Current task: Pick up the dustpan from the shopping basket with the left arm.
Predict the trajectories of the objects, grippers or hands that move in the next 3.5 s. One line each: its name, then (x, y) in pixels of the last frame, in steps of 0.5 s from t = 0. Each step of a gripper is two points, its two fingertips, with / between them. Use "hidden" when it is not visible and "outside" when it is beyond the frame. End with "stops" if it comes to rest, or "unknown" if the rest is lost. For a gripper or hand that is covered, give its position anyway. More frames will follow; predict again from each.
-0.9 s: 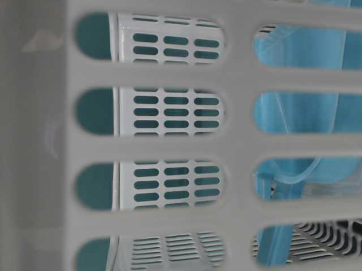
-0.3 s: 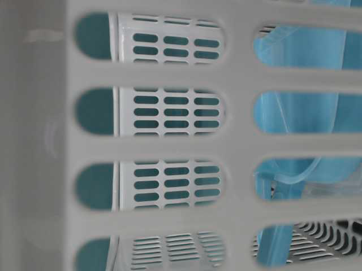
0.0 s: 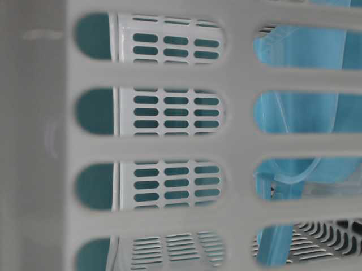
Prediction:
blue dustpan: (311, 110) (311, 110) (310, 110) (224, 109) (138, 108) (54, 107) hidden hidden
robot gripper: outside (107, 244)/(99, 270) (241, 214)/(244, 257) (192, 208)/(194, 240) (142, 203)/(144, 223) (93, 198)/(95, 206) outside outside

